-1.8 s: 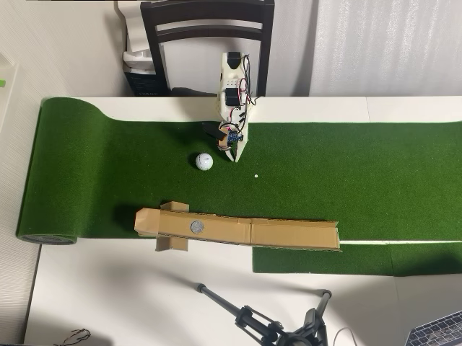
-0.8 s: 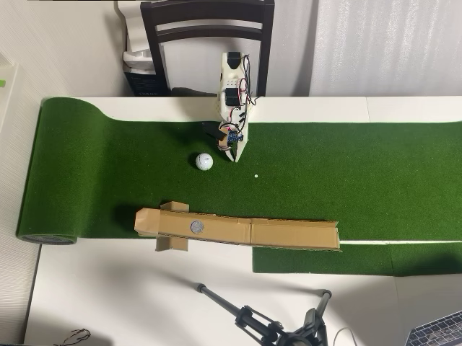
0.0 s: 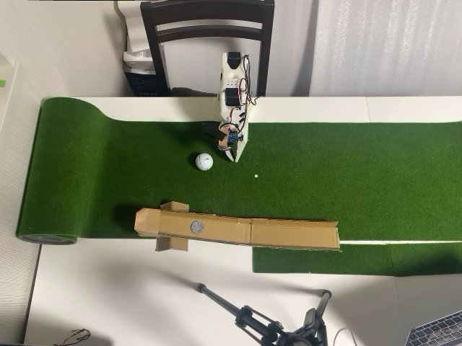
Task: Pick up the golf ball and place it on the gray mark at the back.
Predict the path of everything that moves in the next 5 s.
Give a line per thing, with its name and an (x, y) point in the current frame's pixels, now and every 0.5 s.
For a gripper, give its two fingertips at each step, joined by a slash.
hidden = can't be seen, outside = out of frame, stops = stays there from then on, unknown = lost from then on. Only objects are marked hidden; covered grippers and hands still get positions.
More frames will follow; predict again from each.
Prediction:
gripper: (233, 166)/(233, 166) (233, 166)/(233, 166) (236, 167)/(238, 162) (247, 165)/(249, 160) (248, 156)/(250, 153) (236, 147)/(237, 144) (224, 145)/(225, 134) (218, 141)/(223, 130) (218, 148)/(224, 126) (218, 149)/(229, 126) (213, 158)/(225, 139)

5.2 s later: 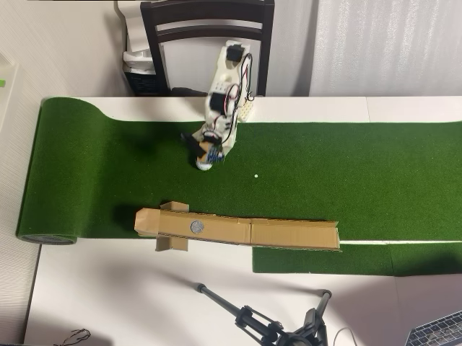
gripper: (215, 165)/(226, 143) (220, 176)/(228, 150) (221, 176)/(225, 149) (212, 171)/(216, 144) (212, 167)/(215, 139) (210, 172)/(214, 145) (214, 173)/(215, 146) stops

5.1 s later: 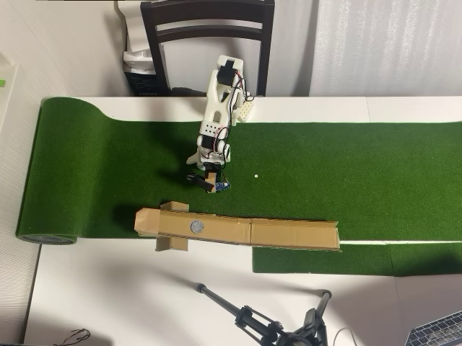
white golf ball: (204, 161) (205, 162) (205, 162) (207, 164) (209, 168) (211, 172) (209, 186) (208, 201) (207, 216) (208, 222) (210, 224)
gripper: (215, 173)/(217, 146) (214, 174)/(216, 148) (214, 175)/(216, 150) (214, 176)/(215, 160) (214, 176)/(215, 161) (217, 189)/(216, 177) (213, 195)/(212, 186) (215, 222)/(213, 211) (215, 232)/(213, 220) (214, 237)/(212, 225) (217, 238)/(215, 225)

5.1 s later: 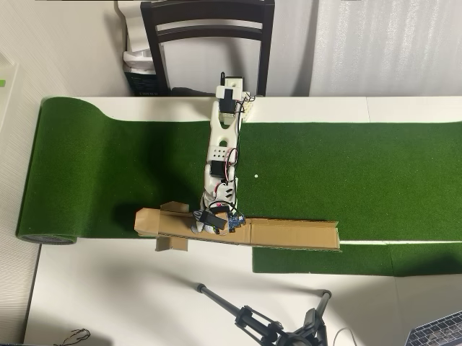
white golf ball: (210, 224) (227, 226) (264, 230) (333, 234) (401, 237) (442, 239) stops
gripper: (217, 238)/(215, 225) (217, 238)/(215, 222) (217, 238)/(214, 217) (217, 229)/(214, 208) (221, 178)/(217, 160) (219, 131)/(217, 124) (221, 135)/(223, 130) (226, 162)/(225, 156) (232, 166)/(231, 155) (232, 164)/(234, 152) (232, 163)/(232, 161)

